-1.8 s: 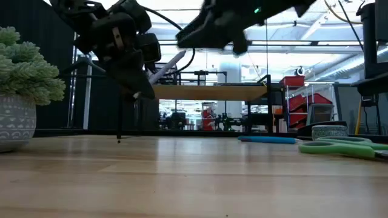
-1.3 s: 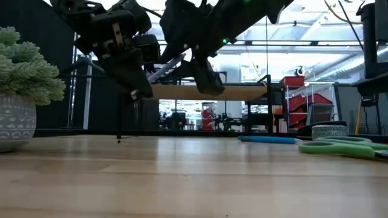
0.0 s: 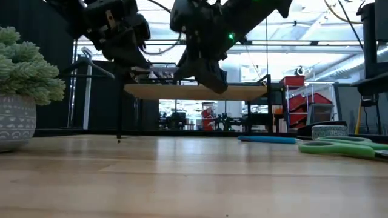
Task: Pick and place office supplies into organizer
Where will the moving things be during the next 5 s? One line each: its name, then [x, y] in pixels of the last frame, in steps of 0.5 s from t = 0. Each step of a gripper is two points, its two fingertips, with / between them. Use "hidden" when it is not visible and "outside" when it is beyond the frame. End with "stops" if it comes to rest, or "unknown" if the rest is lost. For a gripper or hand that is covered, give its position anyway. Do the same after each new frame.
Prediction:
lavender pen: [158, 70] [169, 58] [177, 44] [172, 17] [172, 9] [170, 8] [170, 13] [166, 21] [159, 42] [162, 63] [163, 68]
left gripper: [145, 72]/[151, 68] [153, 46]/[155, 38] [160, 24]/[160, 13] [164, 16]/[164, 1] [166, 4]/[164, 0] [164, 2]/[164, 0] [162, 0]/[162, 0] [161, 8]/[162, 3] [157, 31]/[162, 29] [162, 55]/[167, 53] [163, 59]/[167, 57]
right gripper: [174, 76]/[176, 67] [174, 65]/[177, 55] [174, 51]/[177, 41] [169, 25]/[173, 18] [163, 12]/[167, 7] [162, 12]/[166, 6] [161, 12]/[165, 5] [205, 5]/[205, 0] [215, 37]/[206, 27] [227, 57]/[218, 41] [225, 62]/[216, 46]

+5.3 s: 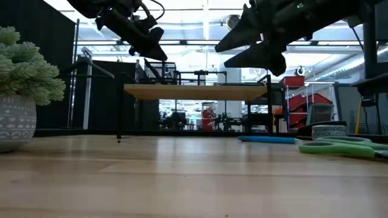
left gripper: [163, 61]/[167, 59] [163, 49]/[169, 45] [171, 40]/[175, 36] [171, 51]/[175, 50] [166, 41]/[170, 40] [160, 31]/[165, 29] [154, 12]/[157, 7] [146, 15]/[149, 9] stops
right gripper: [224, 65]/[215, 49] [224, 65]/[215, 49] [223, 65]/[215, 49] [223, 65]/[215, 49] [223, 65]/[215, 49] [224, 65]/[215, 50] [228, 74]/[220, 64] [250, 115]/[243, 109] [256, 133]/[252, 128] [257, 144]/[257, 139] [254, 141]/[254, 137]

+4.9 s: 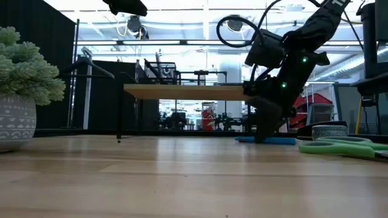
blue marker: [267, 140] [257, 133] [224, 102] [195, 54] [183, 24] [183, 23] [184, 24] [181, 10] [180, 0] stops
left gripper: [145, 16]/[148, 11] [145, 16]/[148, 11] [145, 16]/[148, 11] [145, 16]/[148, 11] [147, 14]/[149, 7] [150, 10]/[151, 3] [154, 3]/[156, 0] outside outside outside outside
right gripper: [257, 144]/[257, 139] [243, 133]/[243, 128] [211, 99]/[212, 93] [184, 51]/[186, 46] [176, 22]/[176, 16] [175, 20]/[175, 14] [176, 20]/[176, 14] [176, 8]/[176, 5] [177, 0]/[177, 0] [179, 0]/[179, 0] [183, 0]/[183, 0]

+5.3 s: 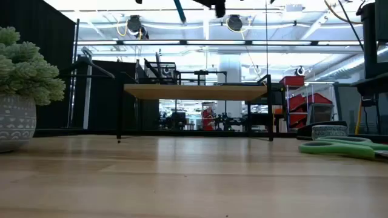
lavender pen: [159, 69] [159, 69] [159, 69] [162, 69] [167, 69] [167, 69] [167, 69] [167, 69] [167, 69] [167, 68] [163, 68]
blue marker: [176, 2] [154, 28] [150, 42] [156, 56] [153, 65] stops
left gripper: outside [152, 13]/[158, 10] [150, 29]/[155, 27] [156, 43]/[161, 41] [155, 55]/[161, 53] [156, 56]/[161, 54] [162, 55]/[170, 55] [169, 55]/[179, 55] [176, 54]/[187, 55] [172, 55]/[180, 55] [160, 53]/[166, 53]
right gripper: [185, 0]/[185, 0] [220, 24]/[214, 16] [226, 58]/[219, 52] stops

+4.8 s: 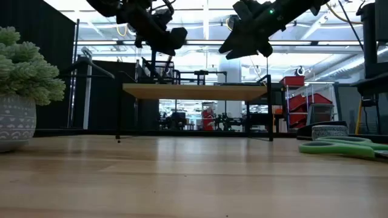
green-handled scissors: [354, 149] [354, 149] [354, 149] [354, 149] [354, 149] [354, 149] [352, 147] [349, 143] [350, 152] stops
left gripper: [170, 55]/[176, 55] [154, 44]/[161, 45] [152, 22]/[157, 21] [149, 6]/[152, 3] outside outside outside outside outside outside outside
right gripper: [226, 59]/[219, 52] [227, 60]/[219, 54] [232, 59]/[226, 50] [250, 54]/[252, 38] [296, 75]/[295, 64] [316, 106]/[324, 101] [314, 124]/[331, 119] [314, 137]/[331, 132] [310, 140]/[329, 136] [313, 145]/[328, 142] [313, 149]/[323, 146]

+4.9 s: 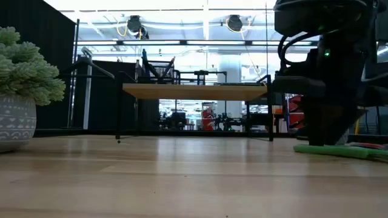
green-handled scissors: [350, 153] [337, 150] [276, 110] [243, 81] [211, 51] [179, 21] [172, 42] [167, 62] [166, 65] [165, 64] [158, 64]
right gripper: [316, 150]/[327, 147] [300, 145]/[307, 142] [238, 94]/[246, 93] [219, 65]/[224, 63] [200, 36]/[203, 33] [181, 7]/[181, 3] [169, 28]/[169, 21] [162, 50]/[162, 44] [162, 55]/[161, 39] [162, 41]/[165, 22] [166, 28]/[172, 3]

